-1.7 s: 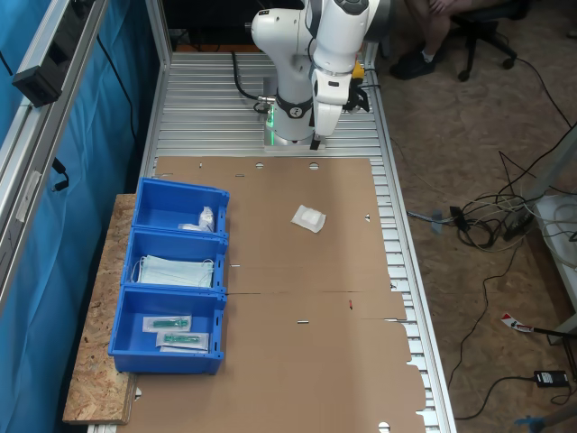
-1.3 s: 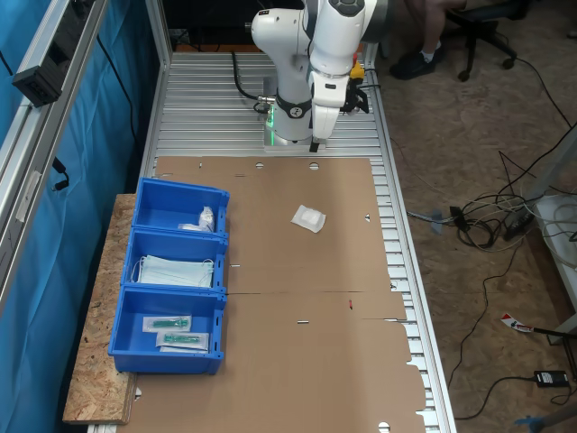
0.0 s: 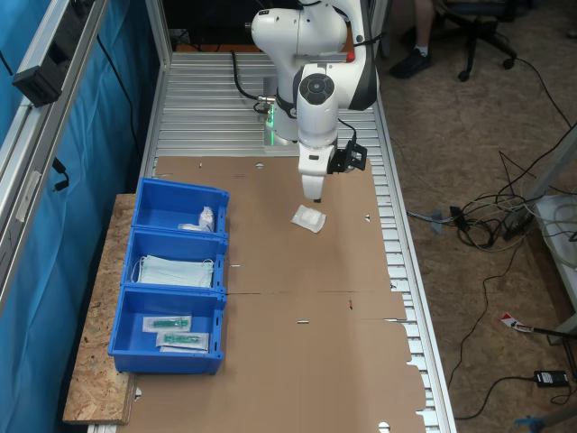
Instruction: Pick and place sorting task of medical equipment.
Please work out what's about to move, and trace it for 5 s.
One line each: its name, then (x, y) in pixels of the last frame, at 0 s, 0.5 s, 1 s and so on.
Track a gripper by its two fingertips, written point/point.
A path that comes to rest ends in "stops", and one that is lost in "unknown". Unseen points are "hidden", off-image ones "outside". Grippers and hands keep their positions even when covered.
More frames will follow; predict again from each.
robot gripper: (317, 201)/(318, 180) (309, 209)/(316, 189) (301, 218)/(310, 198) (299, 224)/(309, 203) (303, 226)/(312, 205) (306, 228)/(315, 208) stops

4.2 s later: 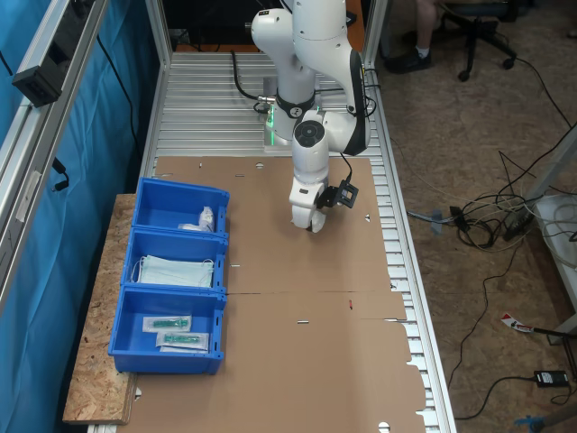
white gauze packet: (308, 218) (308, 218) (308, 218) (308, 218) (308, 218) (308, 218) (309, 218) (310, 218) (310, 217) (311, 217) (313, 206)
robot gripper: (308, 230)/(317, 210) (308, 230)/(317, 210) (308, 230)/(317, 210) (308, 230)/(317, 210) (308, 230)/(317, 210) (308, 230)/(317, 210) (309, 229)/(317, 211) (311, 225)/(316, 214) (313, 221)/(315, 216) (314, 221)/(316, 216) (315, 209)/(317, 204)

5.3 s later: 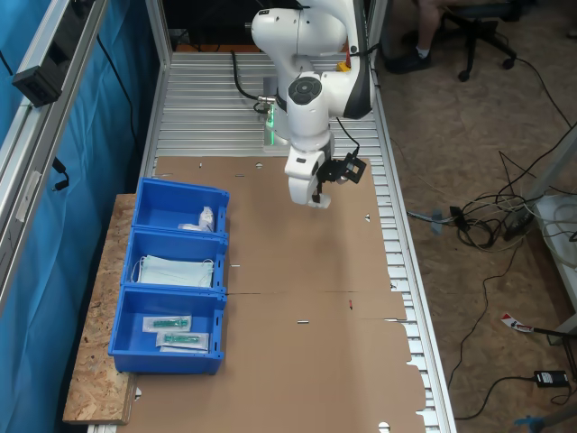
white gauze packet: (315, 198) (262, 190) (210, 177) (197, 181) (186, 185) (186, 186) (184, 185) (184, 199) (185, 215) stops
robot gripper: (316, 201)/(317, 197) (264, 194)/(267, 189) (210, 180)/(214, 175) (197, 184)/(201, 180) (186, 188)/(190, 183) (186, 188)/(189, 184) (184, 188)/(188, 183) (178, 191)/(191, 179) (184, 192)/(202, 174) (223, 180)/(236, 160) (279, 157)/(287, 136)

